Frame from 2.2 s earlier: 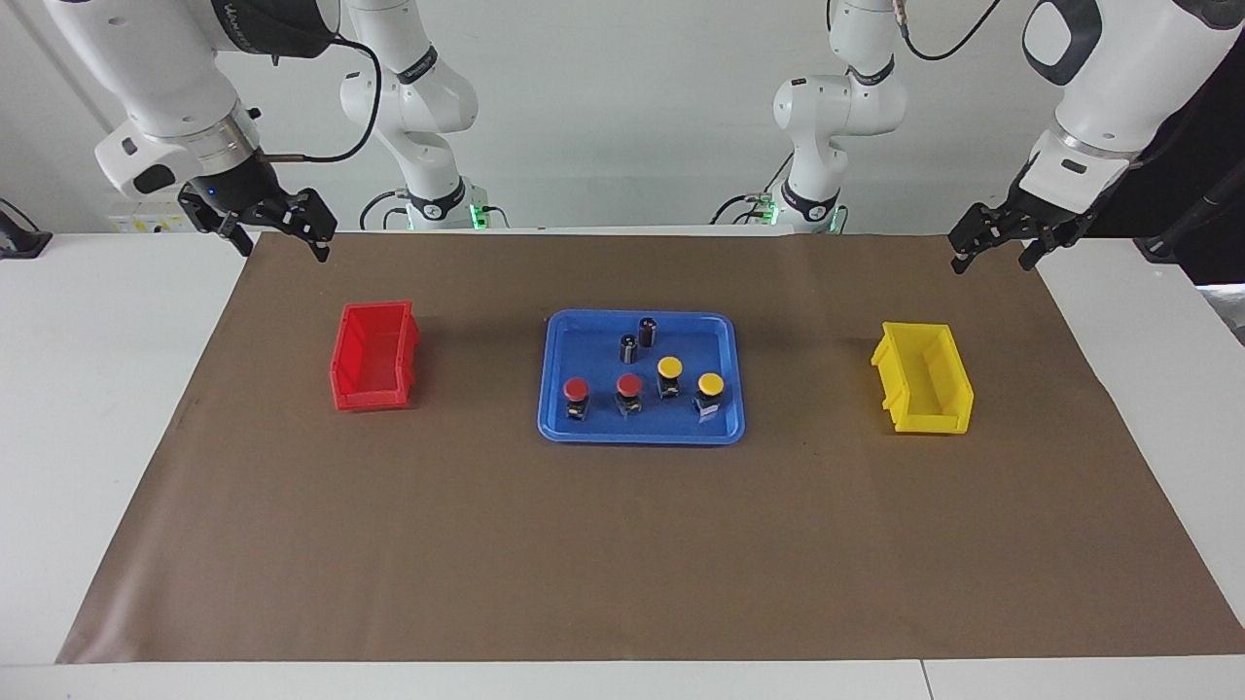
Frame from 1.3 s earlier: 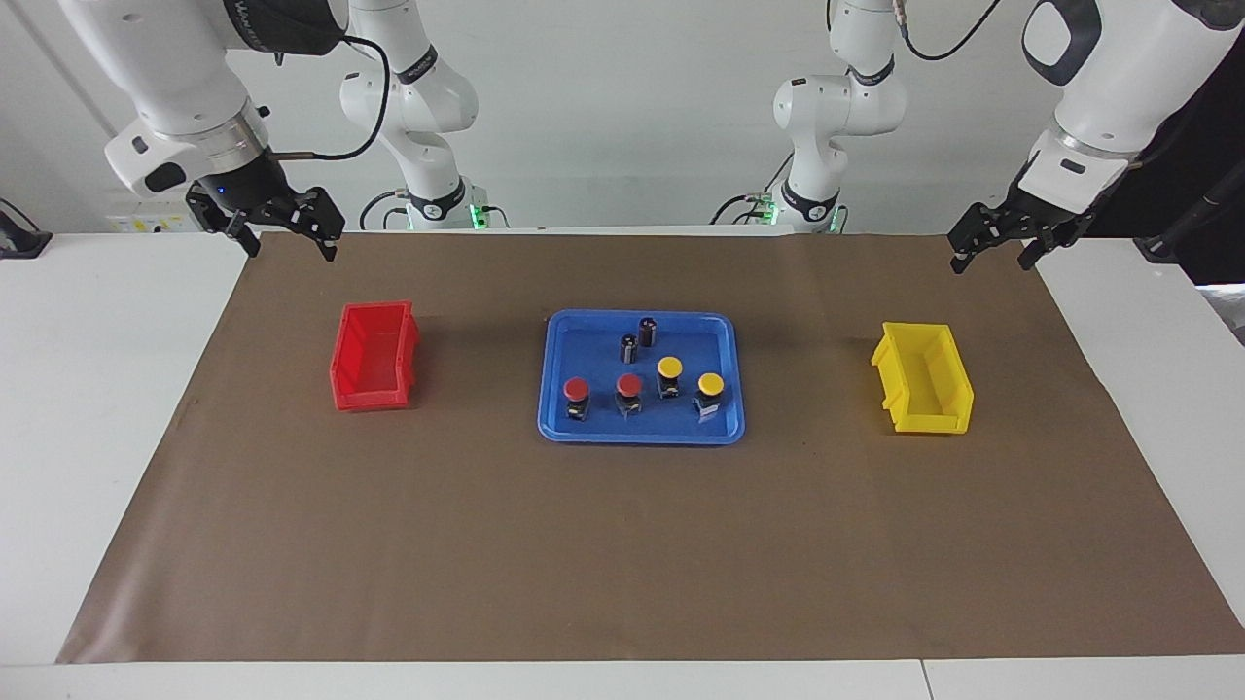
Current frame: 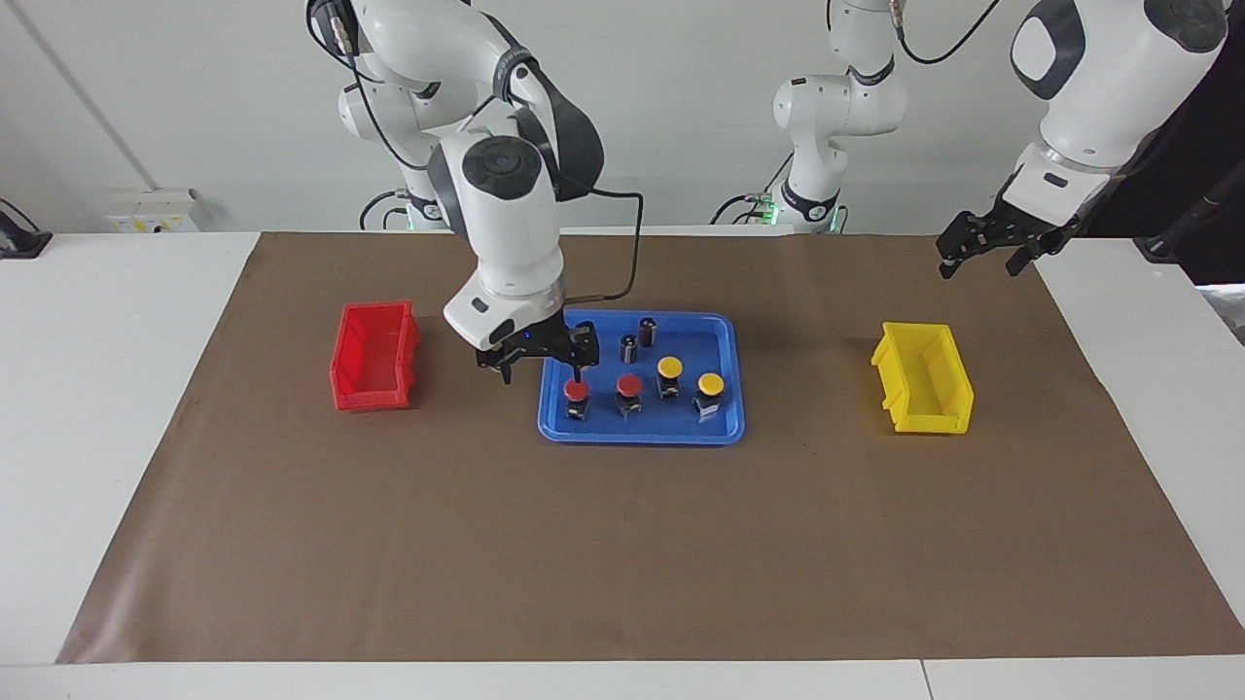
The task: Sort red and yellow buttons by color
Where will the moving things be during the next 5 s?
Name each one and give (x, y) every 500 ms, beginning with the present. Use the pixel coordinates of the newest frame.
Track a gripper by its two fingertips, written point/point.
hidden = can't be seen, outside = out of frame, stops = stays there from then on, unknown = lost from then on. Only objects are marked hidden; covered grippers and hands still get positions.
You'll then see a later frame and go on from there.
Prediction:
red push button: (576, 399) (576, 399) (576, 399) (576, 399) (565, 393) (480, 368) (387, 345) (365, 339) (374, 340) stops
yellow push button: (708, 397) (708, 397) (708, 397) (708, 397) (708, 397) (708, 397) (708, 397) (708, 397) (736, 384) (806, 368) (919, 358)
robot's left gripper: (948, 274)/(1011, 271) (920, 291)/(981, 287) (868, 313)/(925, 304) (827, 331)/(882, 320) (744, 369)/(796, 356) (711, 392)/(758, 378) (694, 394)/(736, 381) (700, 394)/(721, 387) (706, 383)/(727, 375) (804, 375)/(827, 368) (920, 354)/(944, 350)
robot's right gripper: (509, 379)/(573, 378) (550, 400)/(603, 400) (554, 401)/(601, 401) (561, 399)/(599, 399) (566, 398)/(590, 398) (471, 361)/(498, 359) (355, 336)/(381, 329) (357, 340)/(380, 331) (364, 342)/(386, 334) stops

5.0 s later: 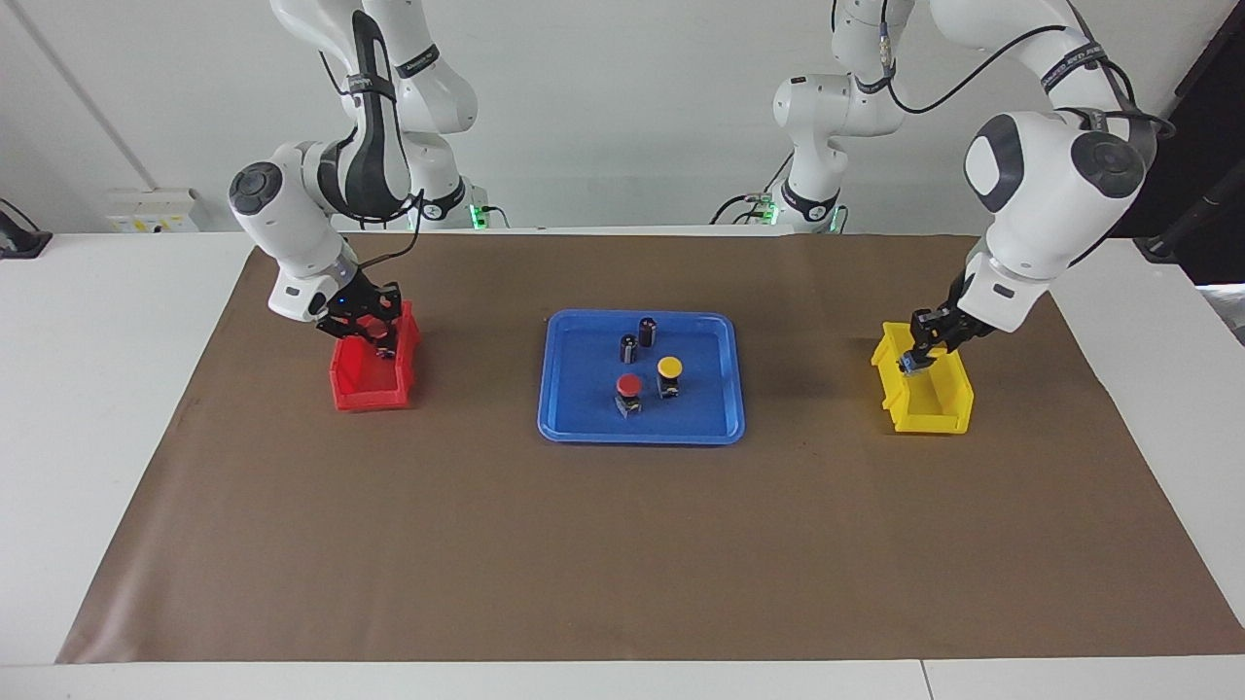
red push button: (628, 395) (628, 395) (628, 395) (628, 395) (628, 395) (628, 395) (628, 395) (628, 395) (628, 395) (628, 395) (587, 384)
robot's left gripper: (921, 354)/(945, 350) (934, 344)/(959, 344) (920, 354)/(944, 355) (923, 359)/(946, 360) (918, 358)/(941, 359) (917, 358)/(943, 359) (916, 358)/(951, 359) (929, 336)/(973, 338) (856, 338)/(911, 335) (751, 338)/(805, 329) (714, 349)/(767, 339)
robot's right gripper: (372, 341)/(393, 332) (373, 340)/(395, 331) (362, 343)/(394, 330) (356, 334)/(391, 322) (474, 335)/(513, 331) (569, 362)/(616, 356) (599, 390)/(643, 383) (607, 400)/(649, 393) (607, 402)/(644, 396) (617, 400)/(643, 395) (607, 399)/(632, 395)

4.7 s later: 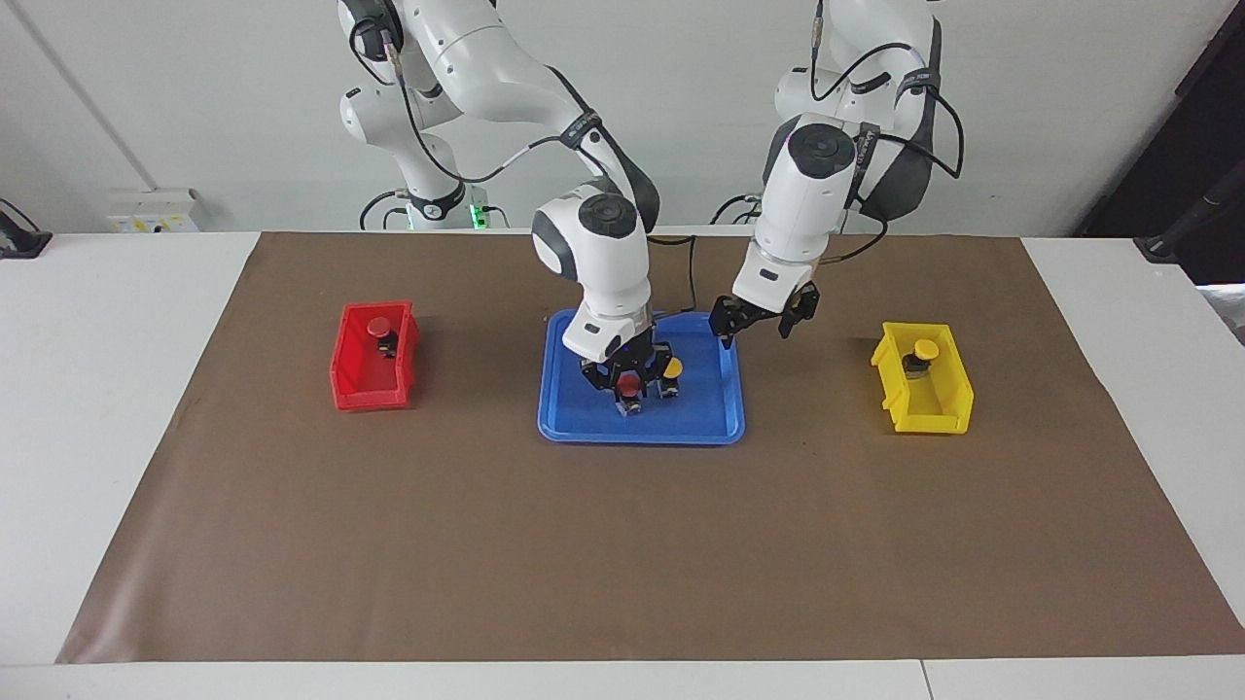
red push button: (628, 395) (552, 375) (428, 365) (375, 364) stops
yellow push button: (667, 377) (667, 377) (667, 377) (667, 377) (667, 377) (705, 372) (849, 378) (950, 383) (946, 384) (940, 388) (935, 394)
robot's left gripper: (726, 346)/(779, 336) (705, 348)/(757, 338) (652, 369)/(704, 358) (650, 376)/(694, 366) (659, 376)/(681, 370) (692, 371)/(714, 363) (854, 377)/(877, 370) (965, 376)/(990, 372) (955, 382)/(979, 379) (941, 379)/(964, 376) (934, 391)/(956, 388)
robot's right gripper: (618, 400)/(642, 396) (568, 386)/(594, 383) (398, 364)/(426, 360) (349, 366)/(375, 361) (353, 365)/(378, 360) (346, 370)/(371, 367) (357, 374)/(380, 370) (359, 374)/(383, 370) (354, 372)/(387, 366) (338, 361)/(373, 353) (322, 319)/(374, 309)

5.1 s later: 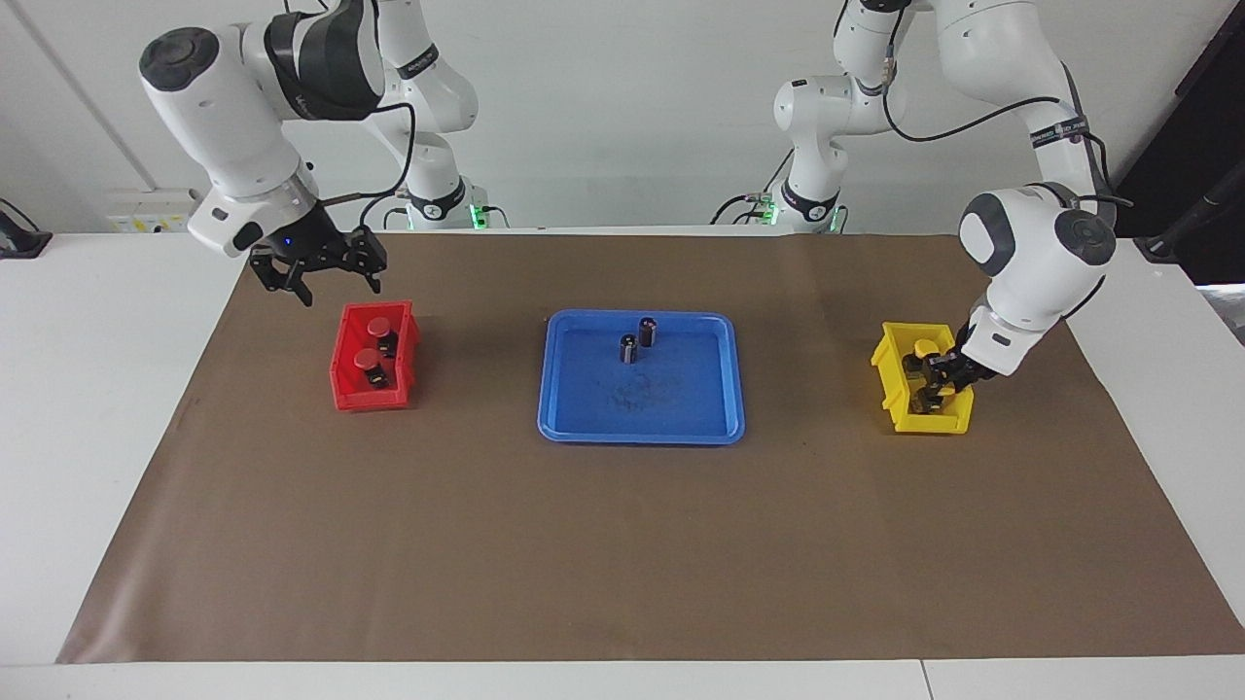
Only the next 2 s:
robot's left gripper: (933, 393)/(955, 390) (930, 396)/(958, 392) (937, 381)/(968, 378) (946, 358)/(1000, 353) (961, 317)/(1020, 313)
robot's right gripper: (314, 305)/(373, 294) (264, 245)/(334, 241) (222, 255)/(293, 255) stops

